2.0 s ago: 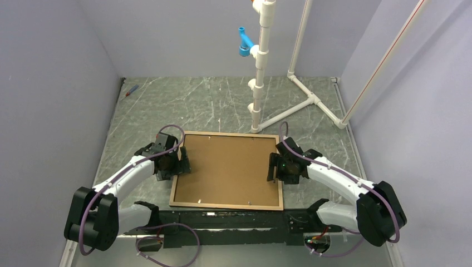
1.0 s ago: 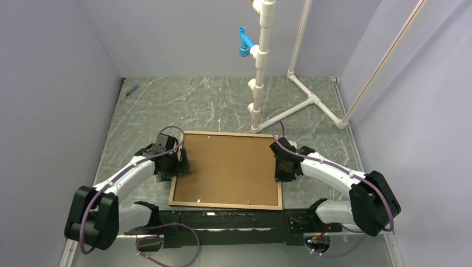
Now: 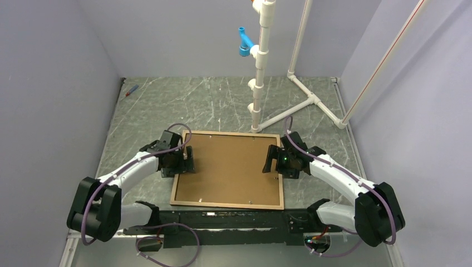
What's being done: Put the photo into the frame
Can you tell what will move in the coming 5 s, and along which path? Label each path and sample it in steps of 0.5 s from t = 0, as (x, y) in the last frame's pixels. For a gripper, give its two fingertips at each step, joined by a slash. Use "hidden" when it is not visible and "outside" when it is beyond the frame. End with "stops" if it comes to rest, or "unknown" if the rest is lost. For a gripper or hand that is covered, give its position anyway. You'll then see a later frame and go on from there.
picture frame: (229, 169) (243, 170) (246, 171) (246, 171) (246, 171) (246, 171) (246, 171) (247, 172) (247, 173) (247, 173) (243, 172)
robot's left gripper: (177, 176)/(195, 172) (190, 180)/(210, 180) (193, 177)/(213, 178) (189, 166)/(209, 164) (190, 158)/(207, 156) (193, 158)/(204, 157) (196, 157)/(198, 157) (197, 157)/(197, 157) (187, 158)/(201, 155) stops
robot's right gripper: (264, 170)/(283, 176) (275, 170)/(295, 176) (276, 167)/(296, 173) (276, 166)/(296, 173) (276, 167)/(295, 174) (274, 169)/(294, 176) (274, 169)/(293, 176) (274, 169)/(294, 176) (278, 167)/(297, 174) (285, 164)/(304, 174) (280, 171)/(298, 180)

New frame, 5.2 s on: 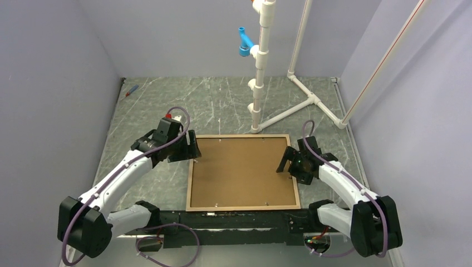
picture frame: (242, 171) (224, 171) (219, 171) (219, 171) (218, 170) (219, 167) (219, 164) (218, 163) (217, 162) (216, 160) (213, 157)
robot's left gripper: (184, 158)/(201, 155) (187, 158)/(205, 156) (198, 164)/(216, 165) (204, 170)/(222, 173) (207, 170)/(226, 177) (213, 174)/(229, 192) (220, 188)/(231, 211) (216, 189)/(225, 210) (210, 183)/(219, 199) (211, 185)/(215, 192) (206, 178)/(210, 183)
robot's right gripper: (277, 171)/(296, 180) (258, 171)/(276, 178) (258, 173)/(277, 178) (267, 190)/(278, 193) (269, 193)/(271, 193) (272, 187)/(274, 188) (272, 185)/(274, 185) (271, 183)/(273, 184) (271, 181)/(273, 181) (269, 179)/(271, 179) (258, 164)/(274, 166)

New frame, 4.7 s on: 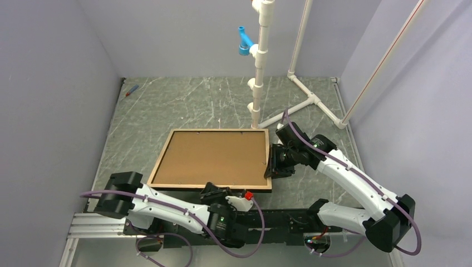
picture frame: (215, 159) (212, 155) (207, 153) (208, 167) (208, 170) (208, 170) (207, 170) (206, 167) (198, 160) (196, 159) (194, 159)
robot's left gripper: (209, 183)/(212, 188) (204, 176)/(208, 181) (198, 173)/(203, 179) (206, 175)/(206, 175) (207, 172)/(218, 186) (214, 173)/(229, 190) (217, 174)/(230, 192) (214, 173)/(225, 195) (217, 180)/(224, 205) (208, 174)/(215, 194) (202, 173)/(205, 181)
robot's right gripper: (265, 175)/(272, 176) (259, 157)/(279, 158) (261, 153)/(280, 147) (261, 155)/(275, 141) (256, 166)/(275, 163) (254, 191)/(268, 191) (254, 195)/(257, 195) (255, 189)/(257, 189) (252, 171)/(254, 171) (251, 168)/(253, 168) (250, 167)/(252, 167)

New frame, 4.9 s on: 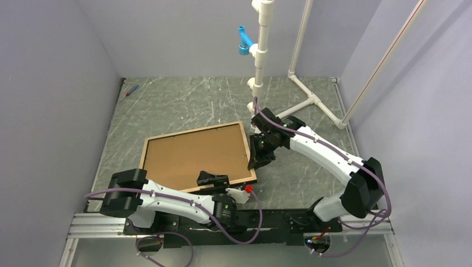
picture frame: (195, 159) (192, 158) (192, 156) (190, 155) (189, 154) (189, 153) (187, 154) (184, 158) (183, 161) (189, 148) (192, 157)
robot's left gripper: (202, 171)/(207, 185) (201, 174)/(202, 177) (201, 171)/(203, 174) (198, 168)/(200, 173) (196, 168)/(198, 172) (196, 167)/(198, 171) (195, 159)/(205, 177) (204, 145)/(225, 168) (198, 141)/(221, 160) (196, 146)/(219, 161) (198, 163)/(220, 174)
robot's right gripper: (250, 168)/(252, 168) (247, 163)/(250, 163) (251, 146)/(269, 138) (259, 164)/(271, 139) (248, 176)/(246, 152) (239, 175)/(236, 161) (237, 170)/(235, 163) (237, 169)/(236, 162) (234, 164)/(233, 157) (235, 138)/(237, 135) (244, 155)/(247, 156)

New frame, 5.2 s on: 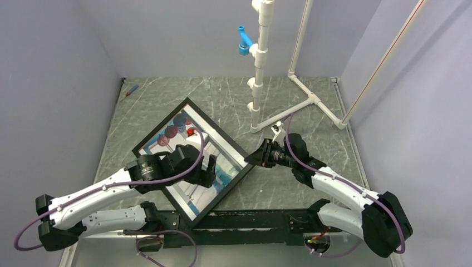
picture frame: (193, 161) (198, 169) (198, 169) (198, 169) (199, 165) (206, 155) (211, 148) (212, 146) (214, 148) stops
robot's left gripper: (193, 168)/(215, 176) (186, 181)/(207, 181) (173, 183)/(193, 177) (162, 192)/(179, 180) (165, 188)/(183, 177) (170, 164)/(189, 157) (174, 151)/(192, 145) (176, 146)/(194, 141) (176, 150)/(194, 144) (175, 156)/(194, 149) (174, 142)/(193, 141)
robot's right gripper: (246, 159)/(249, 159) (251, 168)/(259, 169) (249, 166)/(265, 168) (244, 166)/(260, 167) (240, 171)/(255, 171) (239, 172)/(255, 172) (236, 175)/(252, 176) (234, 178)/(250, 178) (236, 179)/(253, 179) (237, 172)/(256, 171) (245, 160)/(263, 159)

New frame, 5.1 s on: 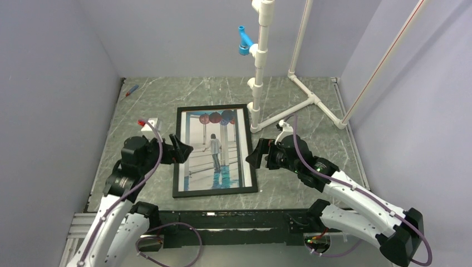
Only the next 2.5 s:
robot's left gripper: (174, 146)/(192, 147) (166, 147)/(185, 148) (154, 149)/(176, 147) (143, 146)/(165, 143) (135, 139)/(156, 135) (141, 129)/(163, 128)
robot's right gripper: (247, 158)/(265, 157) (254, 152)/(273, 153) (292, 137)/(313, 142) (304, 142)/(325, 148) (308, 136)/(327, 142) (305, 129)/(325, 133)

